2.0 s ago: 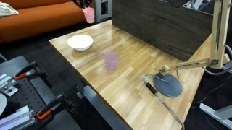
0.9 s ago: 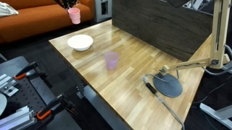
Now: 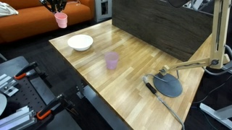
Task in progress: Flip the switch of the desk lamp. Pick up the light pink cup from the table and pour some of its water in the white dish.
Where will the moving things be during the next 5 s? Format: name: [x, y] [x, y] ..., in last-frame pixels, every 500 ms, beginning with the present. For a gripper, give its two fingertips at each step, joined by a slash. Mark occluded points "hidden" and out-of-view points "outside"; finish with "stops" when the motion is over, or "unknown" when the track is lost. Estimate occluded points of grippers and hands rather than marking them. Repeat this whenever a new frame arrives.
light pink cup: [61, 20] [64, 21] [68, 24] [70, 24] [73, 25] [73, 25] [73, 26] [73, 26] [73, 26] stops
gripper: [60, 17]/[57, 17] [62, 16]/[59, 16] [67, 20]/[65, 21] [69, 20]/[67, 20] [72, 21]/[70, 21] [73, 20]/[71, 20] [73, 21]/[70, 22] [72, 22]/[70, 22] [72, 21]/[70, 22] [72, 20]/[69, 20] [72, 19]/[70, 19]

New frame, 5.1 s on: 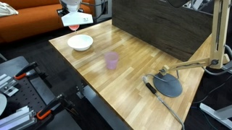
light pink cup: [74, 25] [74, 25] [77, 29] [80, 33] [83, 37] [86, 39] [90, 42] [85, 47] [81, 53] [79, 56] [79, 56]
gripper: [72, 19]/[70, 19] [73, 19]/[70, 19] [72, 22]/[69, 22] [74, 23]/[72, 24] [80, 34]/[78, 35] [88, 34]/[86, 35] [90, 38]/[87, 39] [87, 45]/[85, 45] [83, 51]/[80, 50] [83, 52]/[80, 52] [84, 46]/[74, 44]

